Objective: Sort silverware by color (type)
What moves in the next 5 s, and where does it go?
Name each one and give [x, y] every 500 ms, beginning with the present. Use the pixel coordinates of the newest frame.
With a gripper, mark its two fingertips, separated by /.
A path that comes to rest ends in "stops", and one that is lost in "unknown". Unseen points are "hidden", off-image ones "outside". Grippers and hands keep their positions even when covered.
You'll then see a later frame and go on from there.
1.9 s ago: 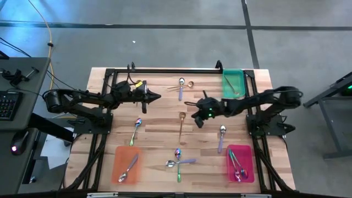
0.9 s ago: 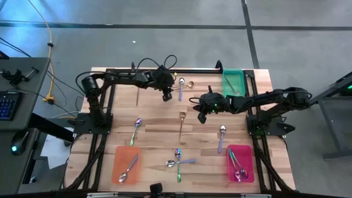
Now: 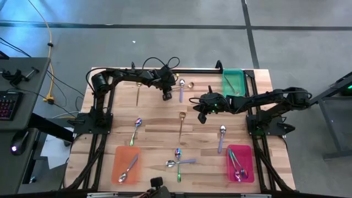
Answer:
gold spoon: [183, 87] [183, 82] [187, 85] [189, 87] [189, 87] hidden hidden [231, 83] [231, 83] hidden hidden
robot's left gripper: [171, 88]/[171, 89] [172, 85]/[172, 85] [179, 92]/[179, 92] [181, 97]/[181, 97] [181, 95]/[181, 96] [175, 99]/[175, 99] [174, 100]/[174, 100] stops
robot's right gripper: [193, 108]/[193, 108] [194, 106]/[194, 106] [187, 95]/[189, 93] [185, 86]/[188, 84] [184, 86]/[184, 86] [210, 79]/[210, 79] [231, 78]/[231, 78] [233, 82]/[233, 82] [232, 77]/[235, 76] [224, 80]/[224, 80] [191, 98]/[191, 98]

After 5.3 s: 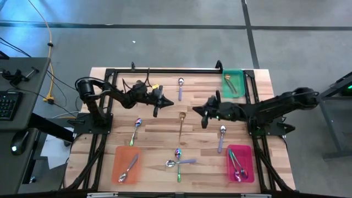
purple-handled silver spoon: [180, 162] [180, 162] [180, 162] [180, 162] [180, 162] [180, 162] [180, 162] [177, 158] [170, 148] [166, 136] [161, 137]
robot's left gripper: [174, 104]/[174, 104] [175, 117]/[175, 117] [175, 122]/[175, 122] [176, 117]/[176, 117] [167, 120]/[167, 120] [156, 130]/[156, 130] [152, 133]/[152, 133] [153, 140]/[153, 140] [165, 138]/[165, 141] [165, 135]/[164, 141] [161, 138]/[161, 138]
robot's right gripper: [193, 109]/[193, 109] [192, 120]/[192, 120] [194, 130]/[194, 130] [191, 126]/[191, 124] [192, 128]/[192, 128] [191, 150]/[192, 148] [191, 163]/[192, 157] [190, 164]/[190, 162] [181, 150]/[181, 149] [173, 139]/[173, 137] [172, 139]/[172, 136]

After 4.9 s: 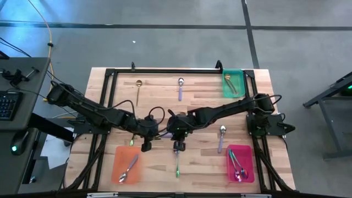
purple-handled silver spoon: [164, 135] [149, 145] [130, 162] stops
gold spoon: [181, 125] [181, 125] [181, 125] [181, 125] [181, 125] [181, 125] [181, 121] [185, 105] [212, 86] [229, 80] [230, 82]
robot's left gripper: [161, 137]/[161, 138] [148, 148]/[148, 149] [129, 166]/[130, 166] [127, 168]/[128, 169] [127, 165]/[129, 167] [134, 148]/[134, 148] [135, 139]/[135, 139] [139, 132]/[139, 132] [143, 124]/[143, 125] [144, 122]/[145, 122] [138, 124]/[140, 125]
robot's right gripper: [172, 139]/[172, 137] [179, 126]/[180, 122] [183, 118]/[183, 118] [184, 117]/[184, 117] [187, 116]/[187, 116] [179, 123]/[183, 121] [179, 123]/[181, 122] [185, 115]/[185, 115] [222, 81]/[222, 81] [232, 78]/[232, 78] [231, 82]/[233, 81]

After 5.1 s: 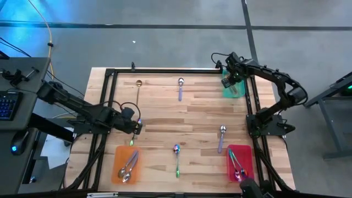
iridescent rainbow spoon: [135, 130] [137, 130] [139, 130] [153, 121] [164, 112] [167, 110] [168, 109] [177, 110] [210, 133] [242, 156] [240, 163]
robot's left gripper: [136, 126]/[138, 127] [133, 127]/[137, 128] [139, 128]/[140, 129] [157, 118]/[157, 118] [168, 109]/[168, 109] [170, 107]/[170, 107] [170, 107]/[170, 107] [171, 107]/[171, 109] [173, 115]/[173, 116] stops
robot's right gripper: [232, 82]/[235, 80] [227, 71]/[230, 70] [223, 74]/[223, 74] [203, 93]/[204, 93] [177, 121]/[178, 116] [170, 119]/[172, 116] [166, 120]/[166, 120] [181, 116]/[181, 116] [208, 129]/[208, 129] [245, 147]/[245, 147] [241, 148]/[241, 148]

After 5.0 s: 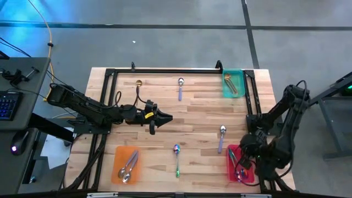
purple-handled silver spoon: [222, 139] [222, 139] [222, 139] [222, 139] [223, 139] [220, 138] [196, 134] [188, 129] [190, 128] [197, 127] [197, 127]
robot's left gripper: [173, 117]/[173, 119] [173, 120]/[173, 122] [166, 122]/[166, 123] [161, 126]/[161, 126] [158, 126]/[158, 126] [159, 125]/[159, 125] [161, 128]/[161, 129] [175, 130]/[176, 132] [187, 130]/[189, 132] [188, 124]/[190, 126] [186, 132]/[190, 135]
robot's right gripper: [241, 148]/[241, 148] [244, 161]/[245, 159] [234, 154]/[237, 153] [221, 132]/[227, 132] [221, 133]/[225, 133] [222, 133]/[223, 133] [198, 125]/[198, 125] [198, 122]/[198, 122] [213, 113]/[213, 113] [217, 107]/[217, 107] [210, 122]/[210, 122]

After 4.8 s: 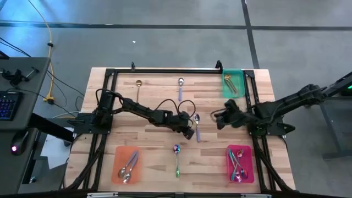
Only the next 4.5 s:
purple-handled silver spoon: [197, 127] [197, 127] [195, 127] [193, 128] [193, 128] [191, 127] [187, 126] [184, 125] [178, 122] [172, 120]
robot's left gripper: [190, 129]/[193, 132] [183, 132]/[186, 136] [179, 134]/[182, 137] [187, 125]/[190, 128] [193, 122]/[197, 126] [193, 123]/[197, 127] [188, 124]/[191, 127] [182, 126]/[182, 126] [176, 124]/[176, 124] [174, 120]/[174, 121]
robot's right gripper: [214, 115]/[214, 115] [202, 132]/[202, 132] [194, 136]/[194, 136] [199, 128]/[199, 128] [215, 115]/[215, 115] [217, 112]/[217, 112] stops

